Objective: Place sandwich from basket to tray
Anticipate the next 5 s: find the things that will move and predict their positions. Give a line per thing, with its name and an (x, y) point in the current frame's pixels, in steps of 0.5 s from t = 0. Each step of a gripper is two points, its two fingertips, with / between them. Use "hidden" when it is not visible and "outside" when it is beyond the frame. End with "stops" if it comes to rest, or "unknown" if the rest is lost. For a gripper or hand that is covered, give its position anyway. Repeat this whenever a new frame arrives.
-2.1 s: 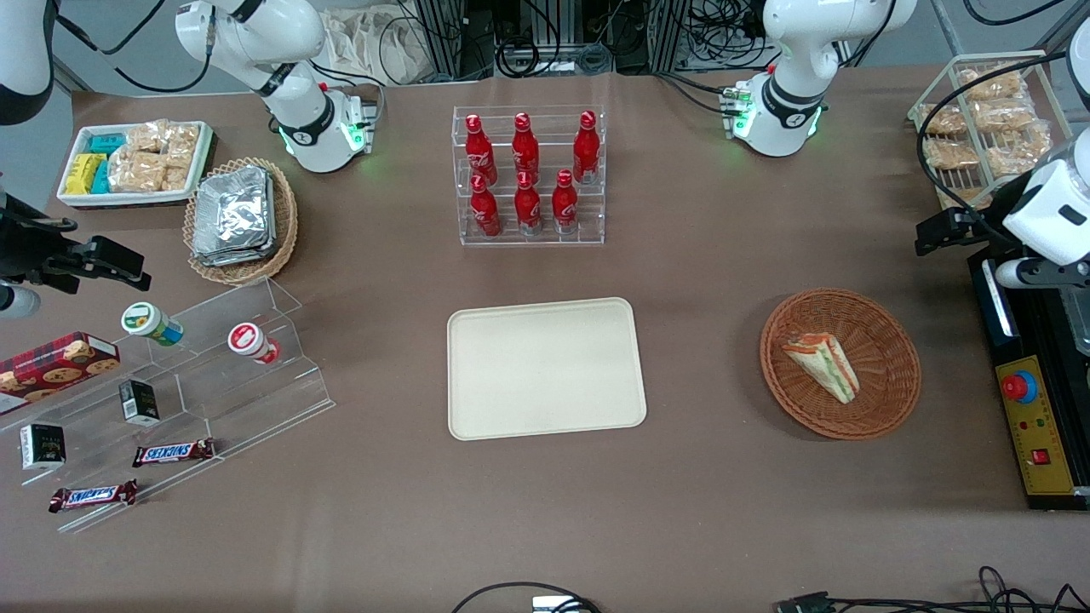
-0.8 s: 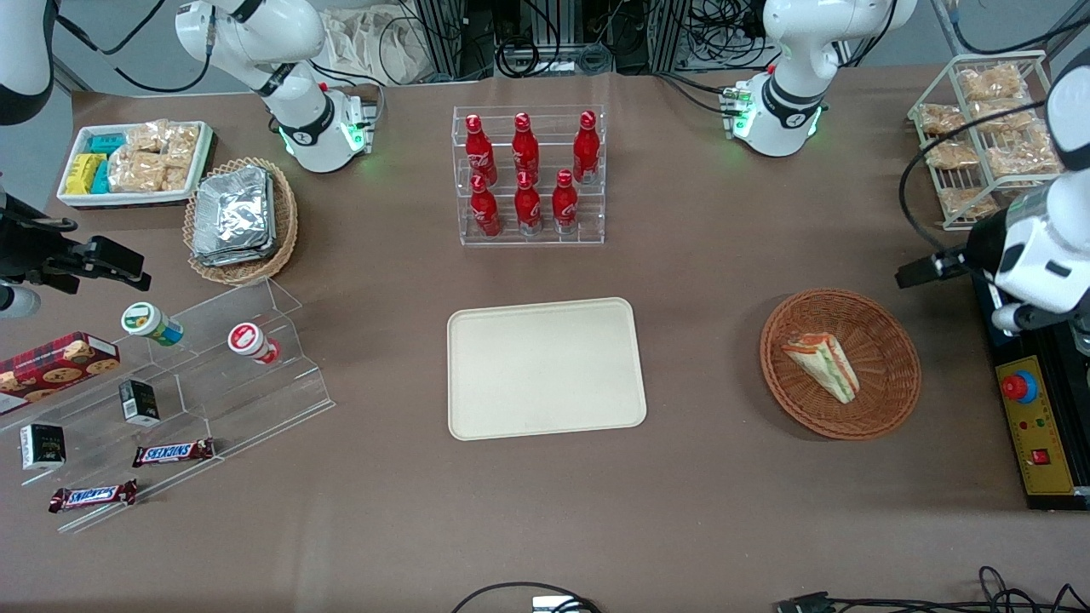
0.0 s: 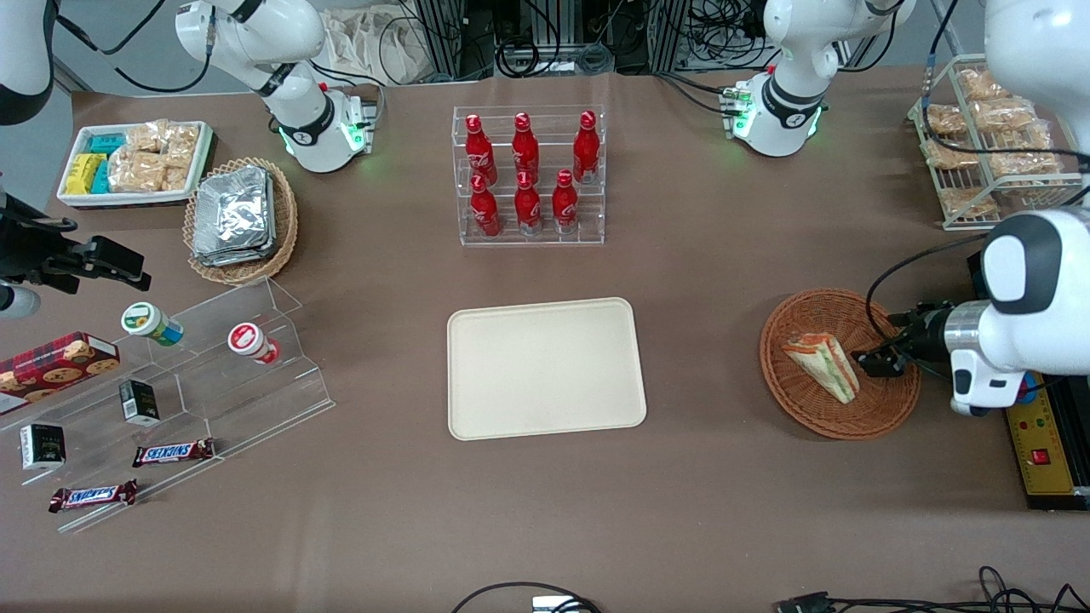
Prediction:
wrapped triangular sandwich: (823, 364) (823, 364) (823, 364) (823, 364) (823, 365) (824, 357) (787, 340) (720, 335) (672, 341) (625, 346) (613, 350)
gripper: (855, 356)/(888, 322) (832, 377)/(861, 344) (819, 381)/(848, 348) (807, 382)/(835, 350) (806, 373)/(823, 355) (816, 359)/(826, 350) (782, 341)/(795, 336) (688, 323)/(703, 322) (622, 332)/(638, 330) (602, 344)/(616, 342) (593, 345)/(621, 343)

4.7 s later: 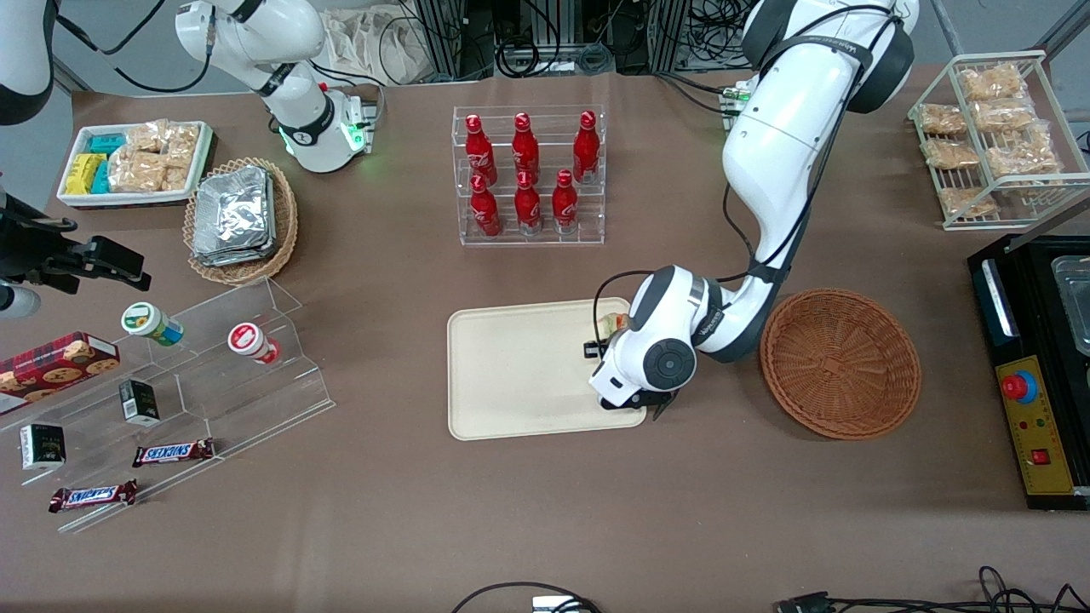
gripper: (601, 344)/(616, 343) (582, 348)/(624, 344) (621, 354)/(671, 348) (766, 307)/(828, 301) (870, 259)/(940, 252) (876, 253)/(944, 244) (882, 244)/(951, 234) (918, 241)/(986, 232) (911, 255)/(979, 248) stops

